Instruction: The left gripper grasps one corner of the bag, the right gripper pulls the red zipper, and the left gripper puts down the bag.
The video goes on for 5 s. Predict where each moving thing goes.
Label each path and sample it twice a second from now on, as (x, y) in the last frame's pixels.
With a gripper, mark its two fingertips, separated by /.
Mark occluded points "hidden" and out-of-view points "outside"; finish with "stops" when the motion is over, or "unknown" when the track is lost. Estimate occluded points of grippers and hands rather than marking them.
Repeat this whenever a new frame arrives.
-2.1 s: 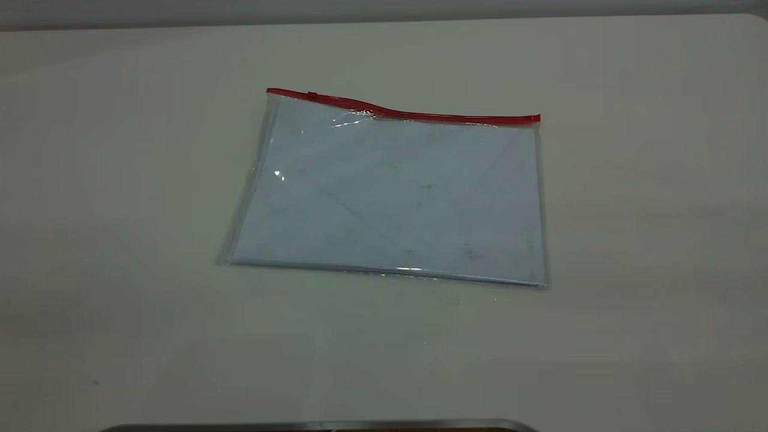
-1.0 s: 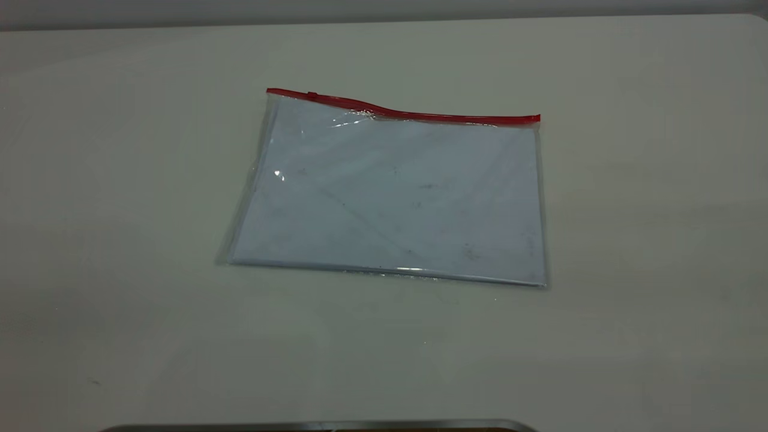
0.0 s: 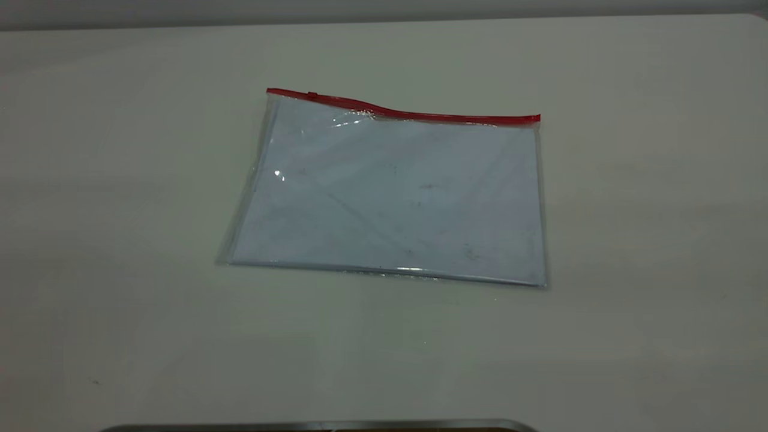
clear document bag with red zipper: (395, 191) (395, 191) (395, 191) (395, 191) (395, 191) (395, 191) (395, 191) (395, 190) (396, 190) (392, 190) (379, 192)
robot's left gripper: outside outside outside (109, 30)/(153, 15) (176, 97)/(211, 84) (223, 106)/(253, 97) (256, 118)/(283, 111) (268, 123)/(292, 116) (287, 118)/(296, 116) (294, 120)/(296, 120) (283, 90)/(283, 92)
robot's right gripper: outside outside outside outside outside (518, 48)/(558, 48) (517, 49)/(556, 49) (518, 49)/(556, 49) (517, 50)/(556, 50) (519, 53)/(553, 46) (499, 26)/(528, 11)

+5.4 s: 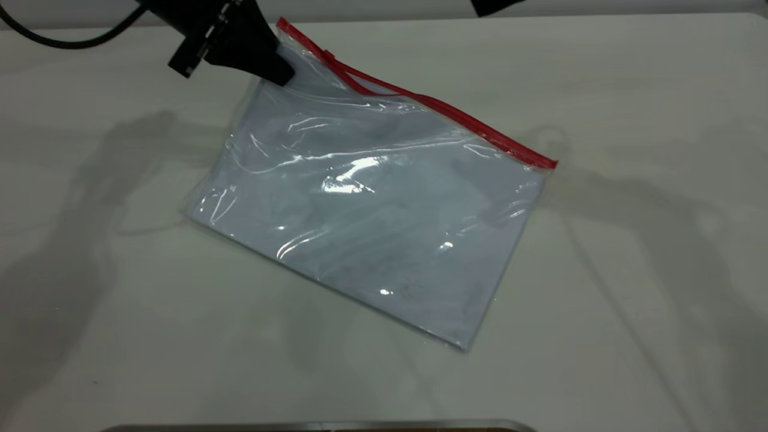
clear document bag with red zipper: (370, 193) (394, 199) (410, 200) (417, 194) (417, 191) (416, 191) (411, 194) (408, 194) (397, 194) (382, 194) (373, 196)
robot's left gripper: (293, 74)/(291, 77) (328, 83)/(327, 86) (348, 58)/(347, 61) (354, 52)/(353, 55) (358, 44)/(357, 48) (358, 45)/(358, 48) (359, 49)/(359, 51) (358, 47)/(358, 49) (344, 44)/(344, 46) (334, 55)/(334, 57) (317, 50)/(317, 51)
robot's right gripper: (476, 5)/outside (399, 53)/(424, 41) (379, 56)/(404, 45) (378, 35)/(390, 31) (380, 32)/(388, 30) (387, 39)/(389, 39) (399, 57)/(401, 57) (402, 58)/(403, 57) (409, 70)/(412, 69) (428, 110)/(431, 108) (480, 140)/(483, 138)

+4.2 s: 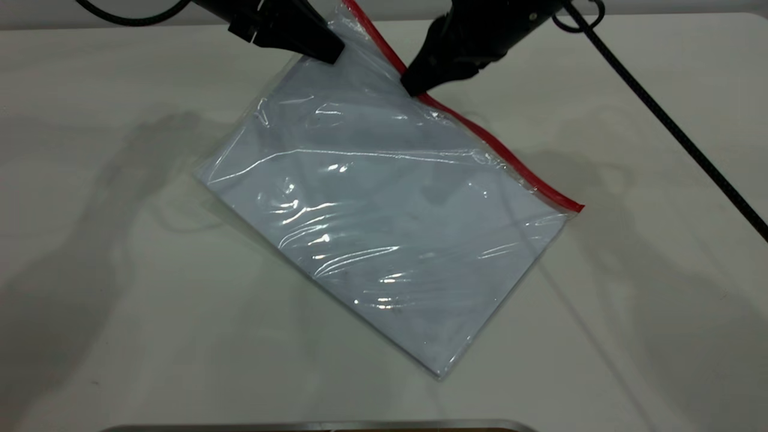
clear document bag with red zipper: (389, 193) (375, 194) (371, 198) (352, 201) (351, 202) (352, 205) (355, 216) stops
robot's left gripper: (339, 47)/(339, 48) (324, 51)/(324, 52) (311, 55)/(311, 57) (295, 70)/(295, 72) (293, 72)/(293, 74) (285, 67)/(289, 74) outside outside outside outside outside
robot's right gripper: (414, 90)/(417, 88) (459, 123)/(462, 121) (510, 160)/(513, 158) (573, 193)/(577, 191) (529, 171)/(539, 166) (515, 159)/(536, 149) outside outside outside outside outside

